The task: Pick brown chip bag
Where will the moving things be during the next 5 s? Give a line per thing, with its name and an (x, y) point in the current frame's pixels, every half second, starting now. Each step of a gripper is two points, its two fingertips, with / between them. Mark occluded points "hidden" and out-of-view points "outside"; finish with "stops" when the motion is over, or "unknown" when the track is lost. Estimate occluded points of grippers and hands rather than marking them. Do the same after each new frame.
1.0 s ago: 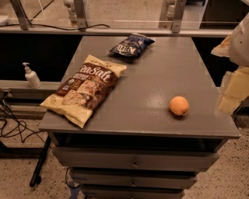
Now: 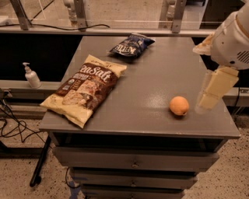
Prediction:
brown chip bag: (85, 89) (85, 89) (85, 89) (85, 89) (85, 89) (85, 89) (85, 89) (83, 84) (83, 78) (80, 78) (73, 75)
robot gripper: (193, 50)/(200, 111) (157, 42)/(163, 102) (133, 38)/(138, 99) (114, 41)/(120, 101) (89, 52)/(105, 106) (70, 63)/(93, 111) (65, 75)/(90, 114) (63, 88)/(83, 107) (68, 92)/(72, 95) (60, 87)/(64, 90) (49, 79)/(52, 83)

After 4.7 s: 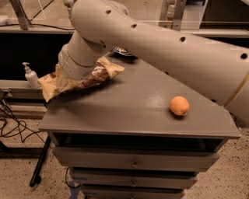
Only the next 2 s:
brown chip bag: (79, 77) (70, 74) (61, 70) (68, 59) (77, 47)
robot gripper: (58, 85)/(61, 89) (44, 77)/(47, 80) (31, 68)/(34, 72) (42, 48)/(46, 51) (58, 26)/(62, 29)

